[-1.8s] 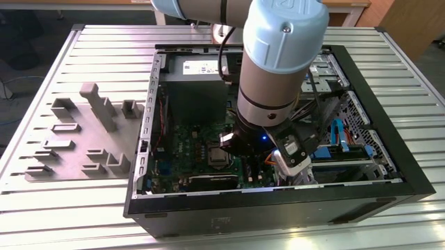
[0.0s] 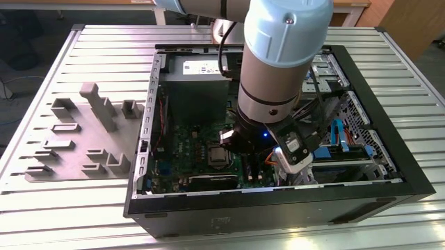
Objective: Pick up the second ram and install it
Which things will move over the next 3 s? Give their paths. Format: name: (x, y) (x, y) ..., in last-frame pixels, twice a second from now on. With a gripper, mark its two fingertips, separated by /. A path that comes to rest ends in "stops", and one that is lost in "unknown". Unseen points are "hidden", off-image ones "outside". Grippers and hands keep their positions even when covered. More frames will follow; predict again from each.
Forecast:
robot gripper: (250, 151)/(255, 151) (250, 148)/(255, 148) (250, 146)/(255, 146) (250, 143)/(255, 143) (250, 140)/(255, 140) (249, 136)/(254, 136) (249, 134)/(254, 134)

